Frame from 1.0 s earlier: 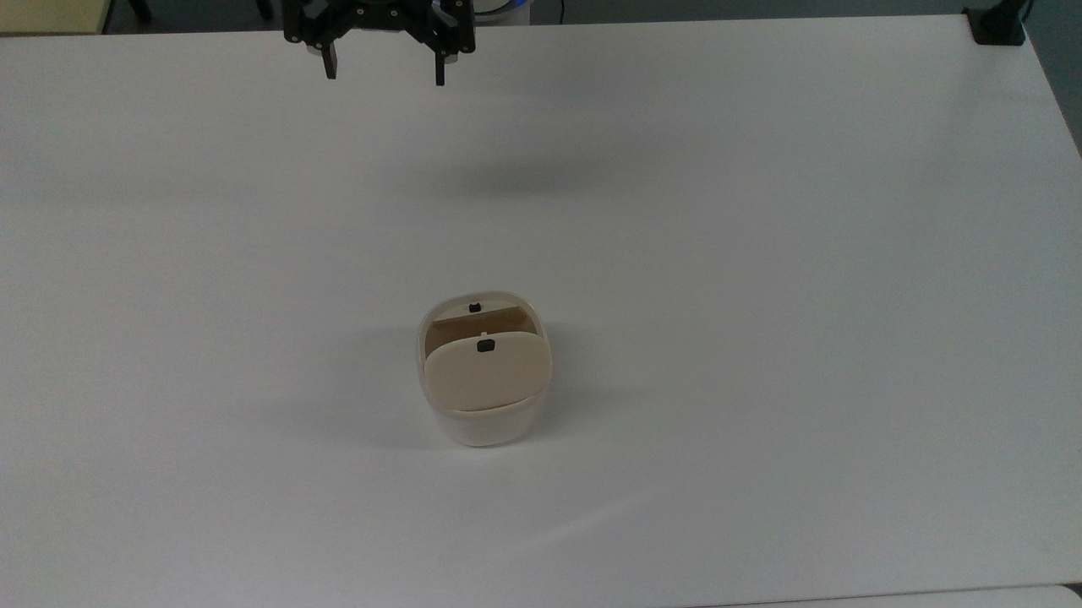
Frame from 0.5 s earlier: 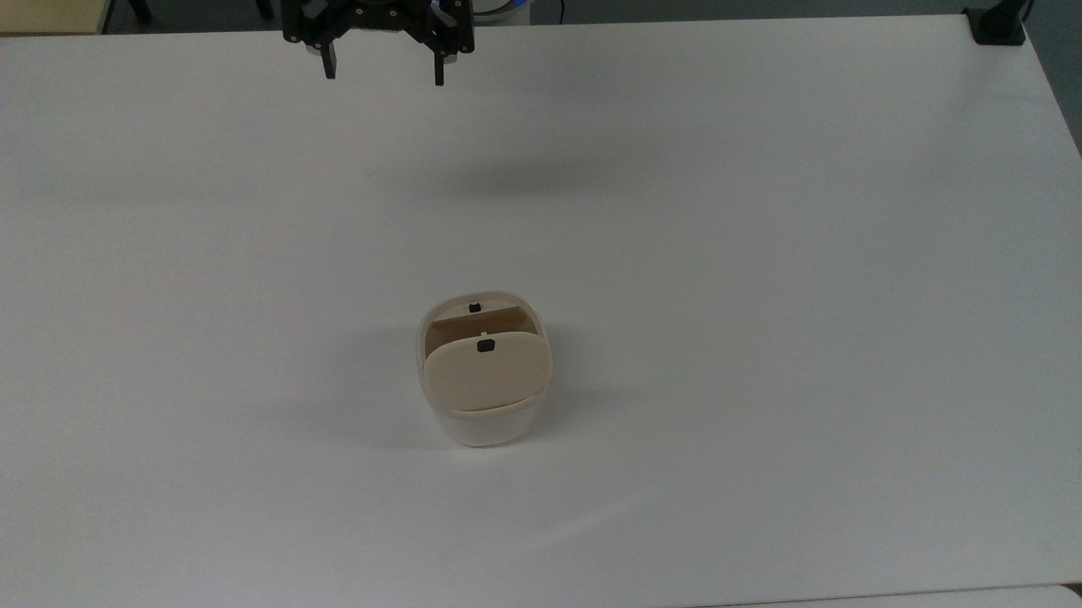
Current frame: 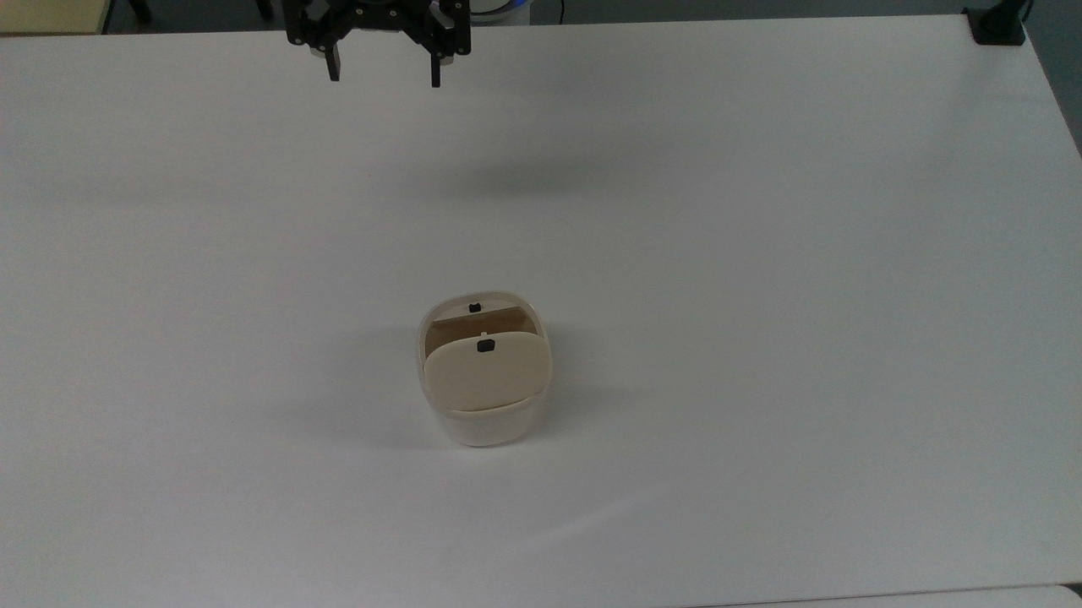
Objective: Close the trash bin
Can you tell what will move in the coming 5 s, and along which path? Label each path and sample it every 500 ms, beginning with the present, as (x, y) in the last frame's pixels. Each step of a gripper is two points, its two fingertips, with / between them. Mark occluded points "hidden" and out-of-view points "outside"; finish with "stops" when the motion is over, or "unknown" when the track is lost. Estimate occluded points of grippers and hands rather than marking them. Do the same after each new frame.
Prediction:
beige trash bin lid: (487, 372) (487, 372) (487, 372) (487, 372) (487, 372) (487, 372) (487, 372) (484, 359) (484, 353) stops
gripper: (337, 71)/(432, 79) (368, 82)/(405, 85) (391, 95)/(392, 95) (394, 164)/(395, 164) (411, 268)/(412, 268) (462, 349)/(463, 349) (482, 374)/(483, 373) (479, 346)/(480, 346) (474, 320)/(475, 319) (474, 320)/(475, 320) (449, 256)/(450, 256)

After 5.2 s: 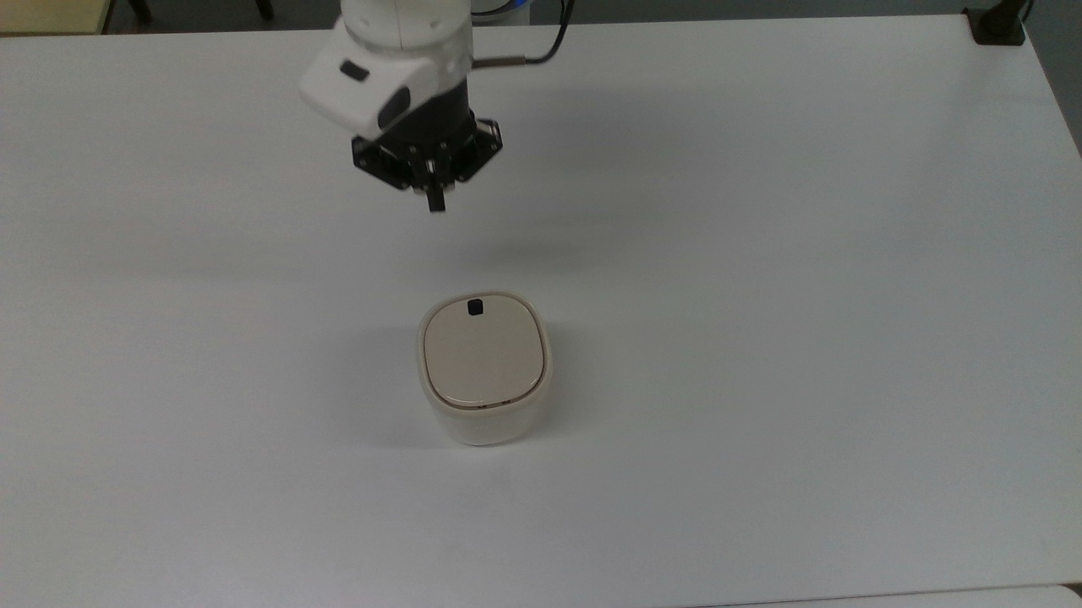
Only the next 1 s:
gripper: (432, 203)/(433, 203) (414, 105)/(415, 105) (385, 83)/(425, 84)

